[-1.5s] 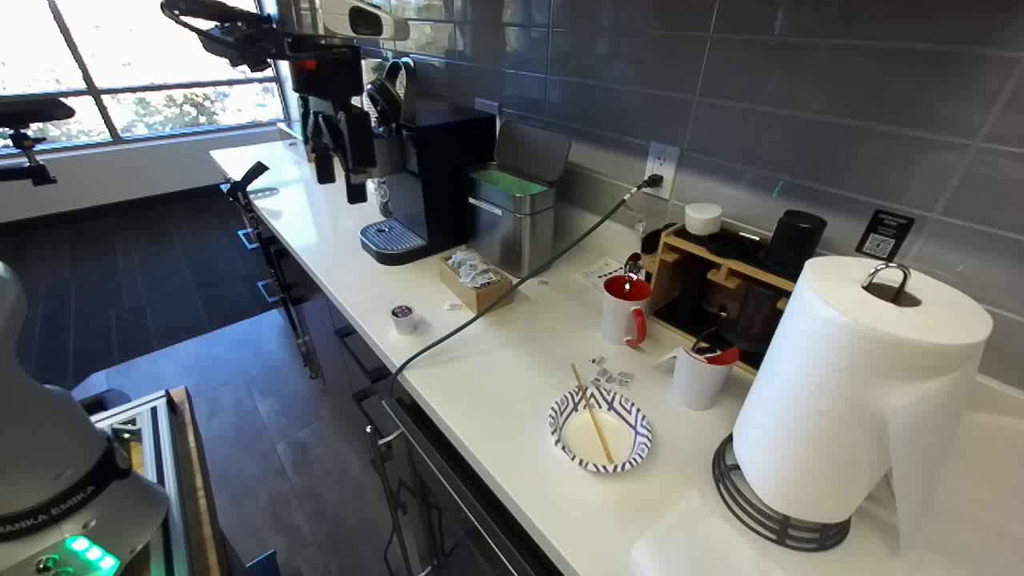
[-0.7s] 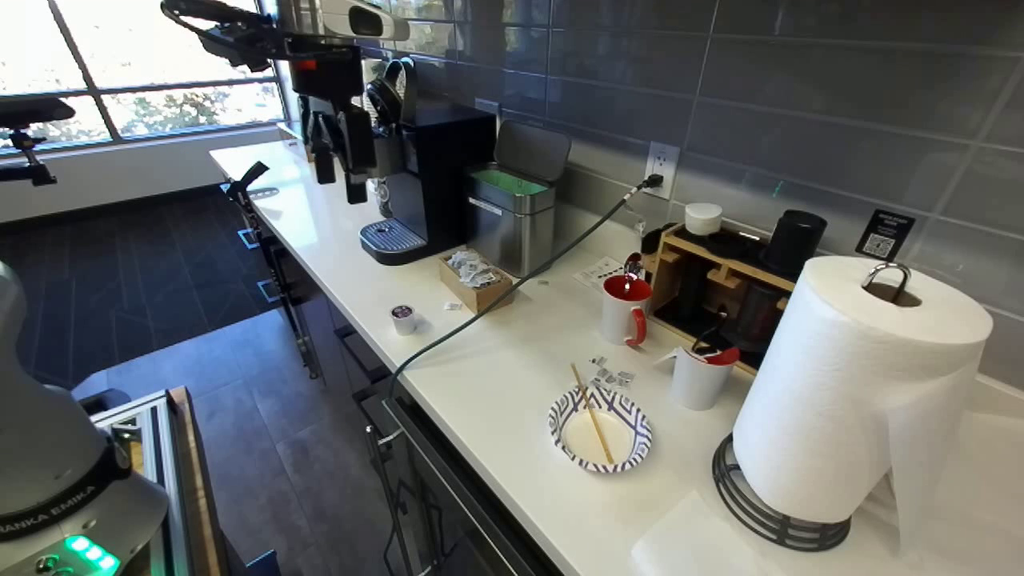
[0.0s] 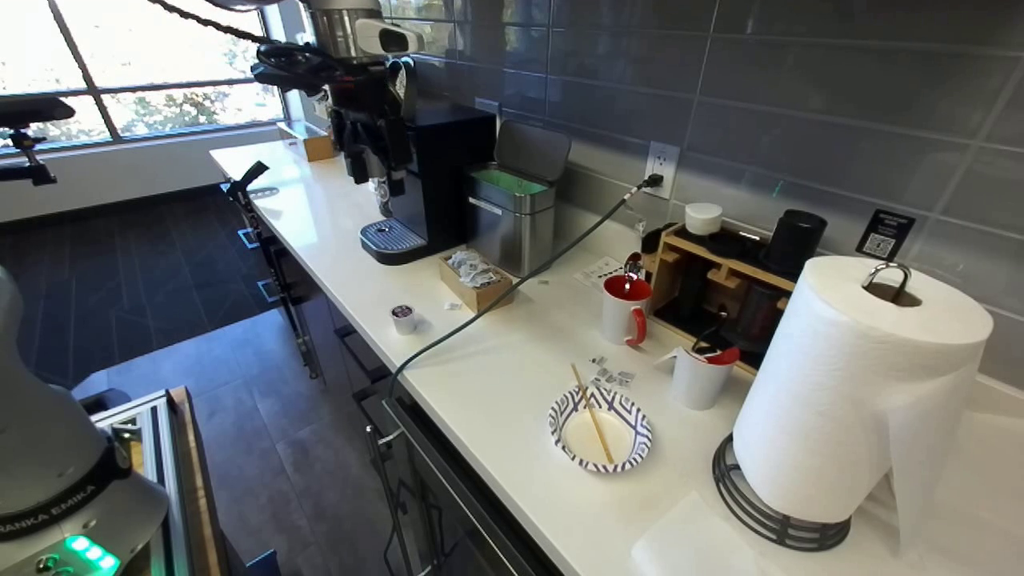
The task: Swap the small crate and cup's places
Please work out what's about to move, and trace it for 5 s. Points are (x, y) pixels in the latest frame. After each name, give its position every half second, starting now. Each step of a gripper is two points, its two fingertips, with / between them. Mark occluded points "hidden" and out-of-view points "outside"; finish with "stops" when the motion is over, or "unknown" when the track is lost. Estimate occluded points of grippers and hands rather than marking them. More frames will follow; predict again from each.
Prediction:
gripper: (399, 196)/(365, 185) (434, 233)/(405, 218) (441, 255)/(422, 233) (469, 244)/(450, 222) (491, 265)/(475, 240) (503, 293)/(486, 267) (508, 304)/(490, 279) (507, 306)/(487, 283) (502, 304)/(489, 291) (497, 302)/(488, 293) (490, 297)/(488, 294)

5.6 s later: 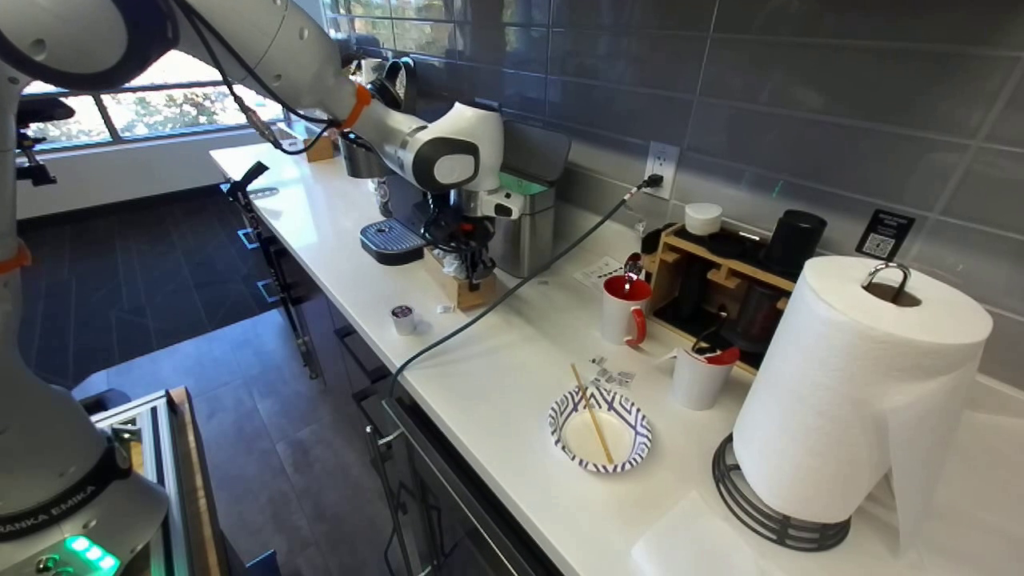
small wooden crate of packets: (461, 272) (456, 257) (470, 256) (497, 275) (515, 302) (535, 316) (535, 317) (541, 306) (550, 302) (562, 304) (561, 300)
gripper: (474, 290)/(472, 288) (467, 272)/(465, 270) (467, 271)/(467, 268) (481, 301)/(483, 296) (484, 326)/(487, 321) (501, 339)/(505, 335) (500, 343)/(503, 339) (514, 329)/(517, 325) (526, 318)/(528, 315) (546, 323)/(548, 319) (551, 319)/(552, 316)

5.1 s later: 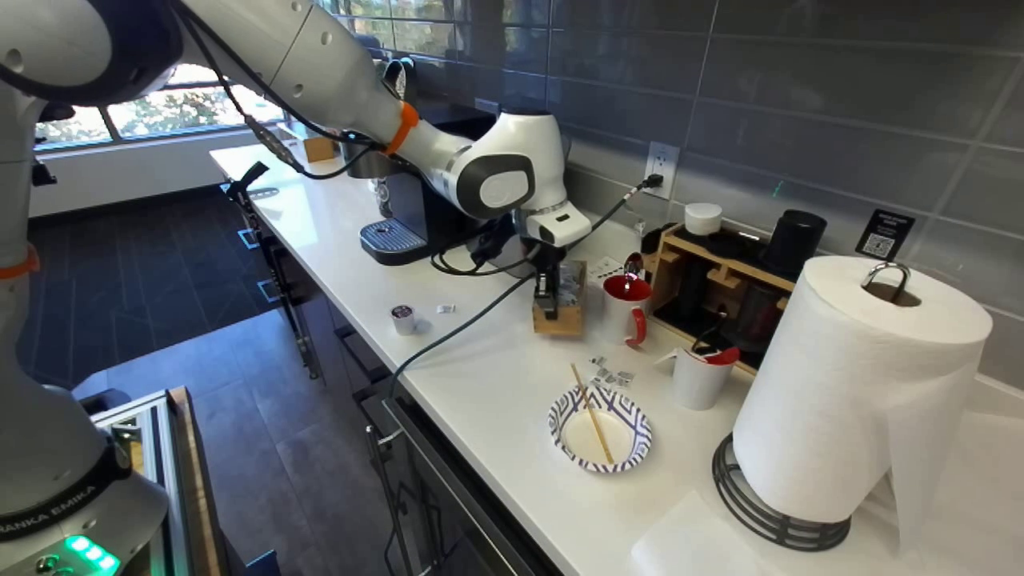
small wooden crate of packets: (560, 299) (563, 300) (571, 298) (578, 295) stops
gripper: (552, 318)/(553, 315) (554, 319)/(555, 315) (565, 318)/(566, 314) (573, 315)/(573, 311) (578, 309)/(578, 306) (583, 306)/(581, 299) (571, 310)/(570, 288) (566, 311)/(568, 285) (540, 318)/(544, 294) (541, 333)/(552, 310) (546, 351)/(562, 328)

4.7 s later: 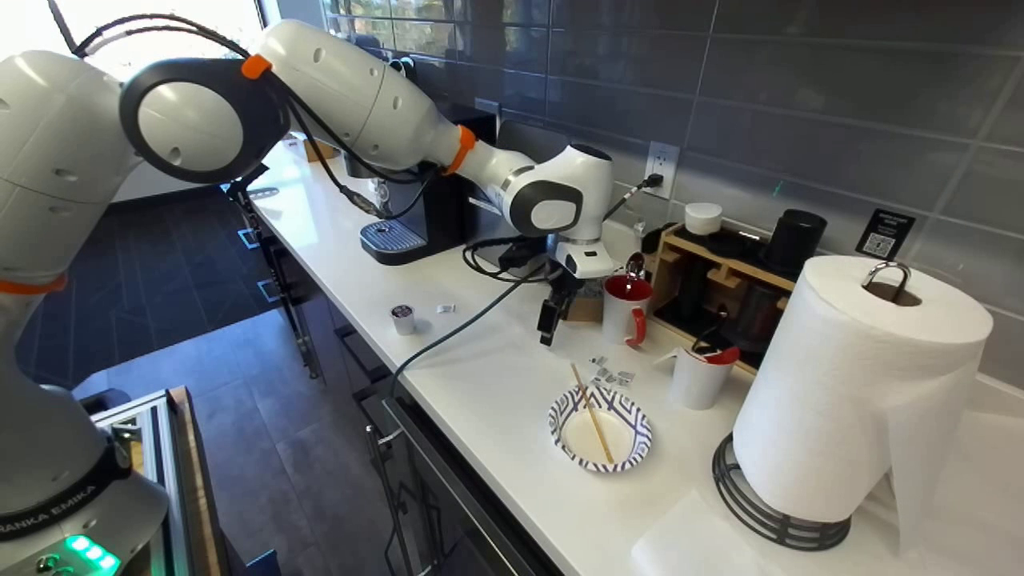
gripper: (547, 344)/(561, 321) (551, 346)/(568, 322) (548, 320)/(566, 292) (575, 303)/(592, 270) (588, 307)/(605, 274) (589, 301)/(607, 271) (591, 300)/(610, 273) (601, 313)/(622, 289) (607, 317)/(619, 305) (611, 315)/(614, 313) (618, 317)/(620, 314)

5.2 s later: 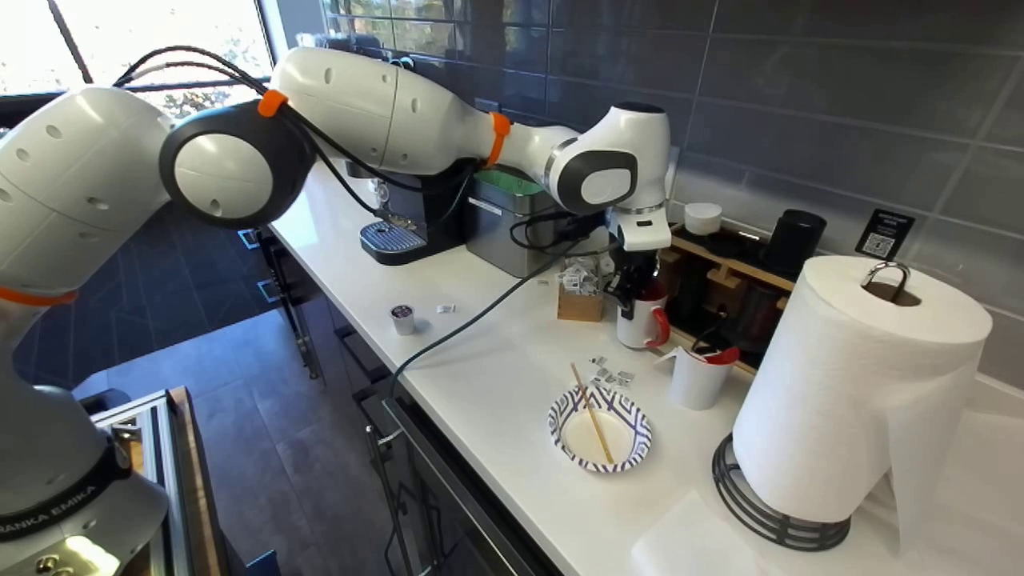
white mug with red handle: (642, 314) (604, 310) (566, 306) (528, 292) (489, 254) (462, 231) (462, 236) (465, 243) (480, 258) (495, 268) (494, 272)
gripper: (628, 318)/(631, 316) (619, 317)/(620, 313) (578, 323)/(579, 319) (515, 303)/(515, 299) (479, 251)/(478, 248) (460, 231)/(459, 229) (462, 237)/(461, 234) (471, 250)/(469, 247) (486, 259)/(485, 256) (502, 272)/(501, 270) (499, 275)/(498, 273)

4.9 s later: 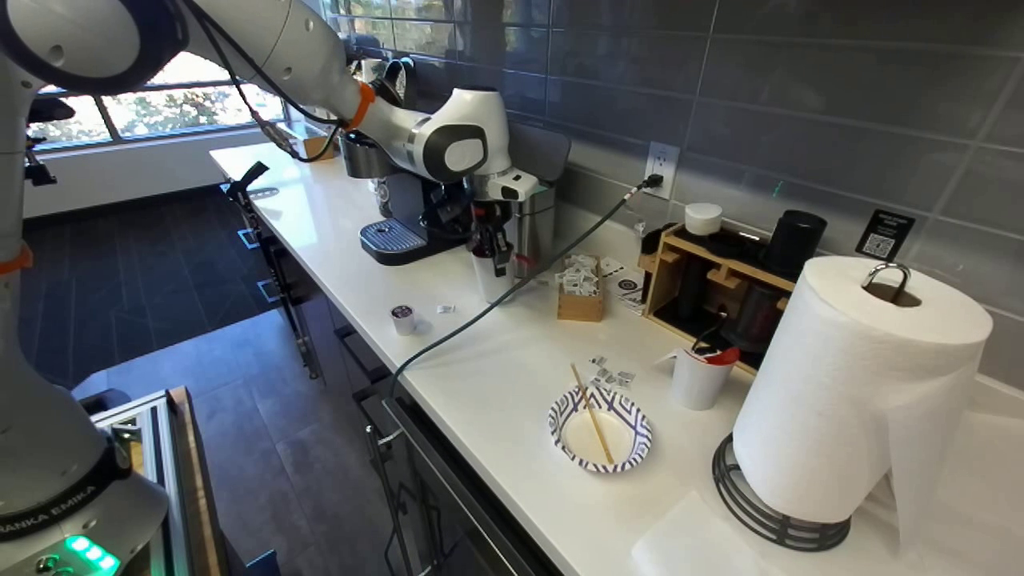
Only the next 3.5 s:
gripper: (501, 275)/(499, 273) (494, 274)/(493, 272) (493, 278)/(492, 275) (494, 279)/(493, 277) (495, 280)/(494, 278) (501, 280)/(495, 266) (503, 269)/(491, 246) (504, 257)/(482, 235)

